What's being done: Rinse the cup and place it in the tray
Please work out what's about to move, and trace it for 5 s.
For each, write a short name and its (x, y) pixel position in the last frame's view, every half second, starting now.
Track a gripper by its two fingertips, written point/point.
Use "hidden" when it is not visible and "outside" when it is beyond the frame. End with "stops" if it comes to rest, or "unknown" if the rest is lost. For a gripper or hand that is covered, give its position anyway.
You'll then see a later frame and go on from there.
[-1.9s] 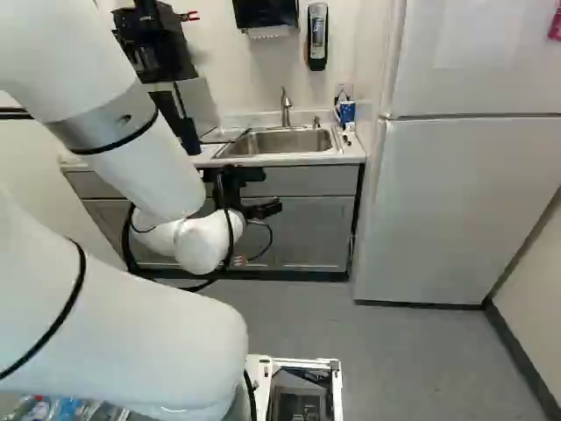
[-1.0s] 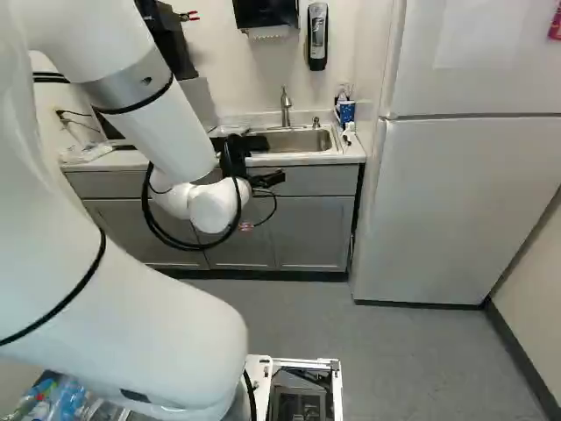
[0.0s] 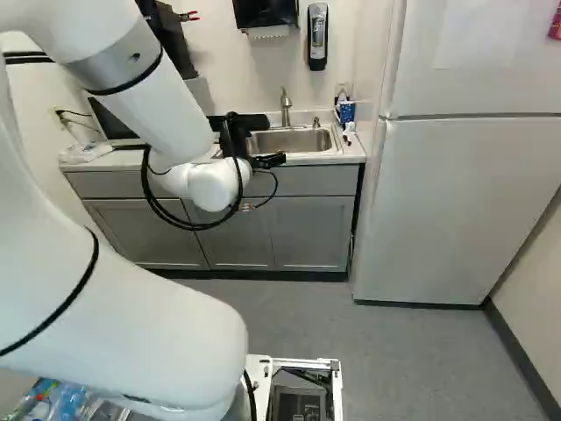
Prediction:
black robot gripper: (238, 156)/(282, 153) (237, 152)/(282, 149) (236, 147)/(282, 144) (235, 140)/(281, 138) (234, 132)/(280, 130) (234, 123)/(280, 121) (233, 114)/(280, 112) (232, 104)/(280, 103) (231, 95)/(280, 93) (231, 88)/(280, 86) (231, 88)/(280, 86)

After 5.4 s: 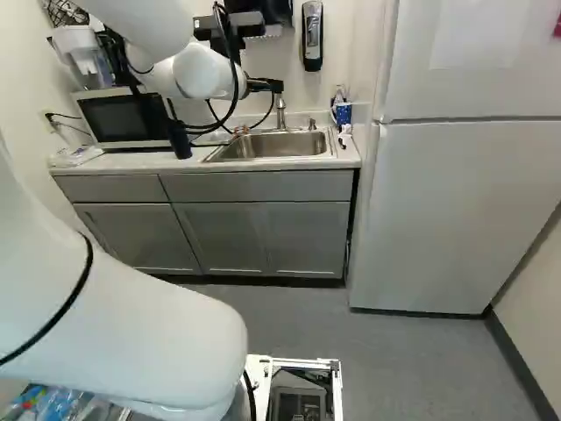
dark blue cup: (178, 139) (175, 142) (172, 144) (181, 146) (187, 149) (181, 153) (178, 155) stops
metal faucet handle: (279, 93) (283, 94) (289, 94) (307, 95) (320, 97) stops
black robot gripper: (231, 88)/(280, 86) (231, 88)/(280, 86) (231, 88)/(280, 86) (231, 88)/(280, 86) (231, 88)/(280, 86) (231, 88)/(280, 86) (232, 88)/(282, 86) (238, 88)/(288, 88) (248, 90)/(296, 90) (258, 91)/(305, 94) (269, 92)/(314, 96)

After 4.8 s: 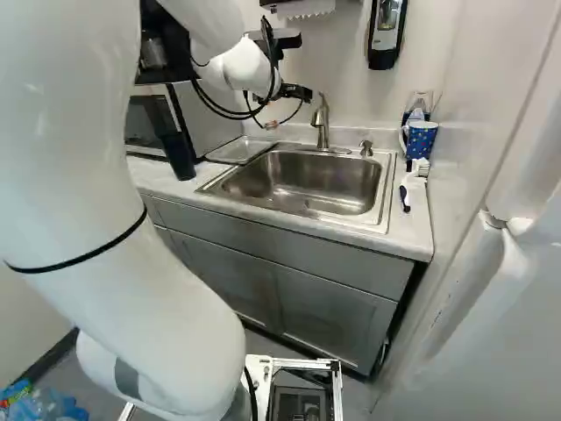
black robot gripper: (265, 92)/(310, 96) (275, 92)/(319, 96) (280, 91)/(323, 94) (283, 89)/(325, 91) (283, 85)/(325, 88) (276, 87)/(319, 90) (261, 94)/(306, 97) (248, 110)/(293, 113) (247, 130)/(293, 132) (245, 150)/(294, 152) (261, 154)/(309, 157)

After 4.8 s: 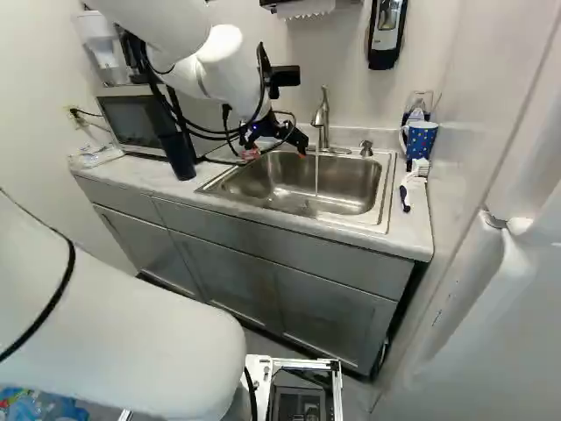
black robot gripper: (253, 153)/(302, 156) (272, 155)/(320, 159) (273, 155)/(321, 159) (259, 155)/(308, 158) (245, 154)/(293, 157) (230, 153)/(278, 155) (215, 154)/(263, 155) (200, 155)/(248, 155) (184, 157)/(233, 154) (168, 160)/(217, 154) (153, 164)/(202, 156)

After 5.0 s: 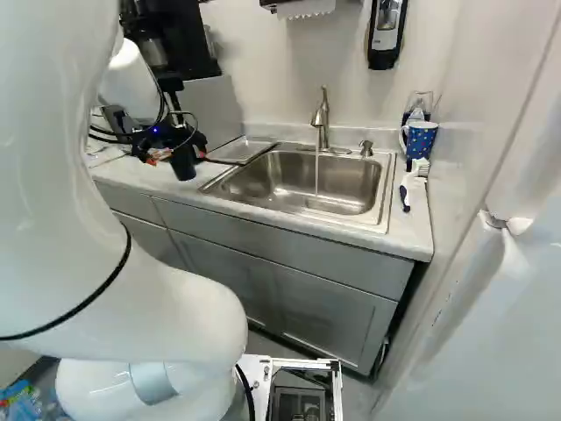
black robot gripper: (153, 164)/(202, 156) (153, 167)/(201, 158) (156, 168)/(203, 158) (158, 168)/(203, 157) (158, 163)/(202, 153) (158, 157)/(203, 149) (160, 154)/(205, 147) (161, 151)/(206, 144) (160, 149)/(205, 142) (160, 149)/(200, 142) (167, 147)/(190, 143)

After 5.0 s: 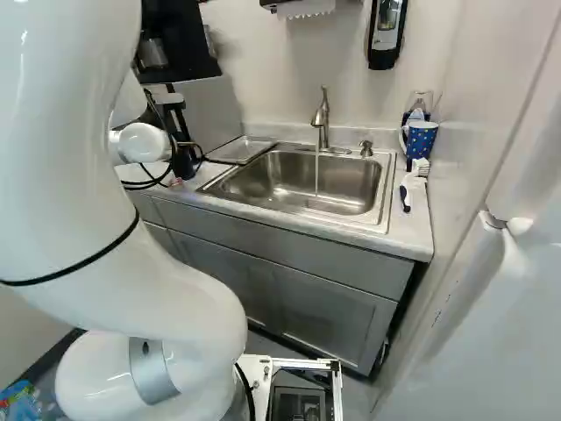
dark blue cup: (178, 156) (178, 156) (178, 156) (178, 156) (178, 156) (179, 155) (184, 150) (196, 137) (210, 126) (225, 124) (241, 123)
black robot gripper: (167, 147)/(190, 143) (167, 147)/(190, 143) (160, 149)/(200, 142) (159, 153)/(203, 146) (161, 156)/(201, 149) (168, 154)/(191, 150) (173, 148)/(196, 145) (186, 135)/(209, 132) (199, 124)/(222, 121) (215, 122)/(238, 119) (231, 121)/(253, 119)

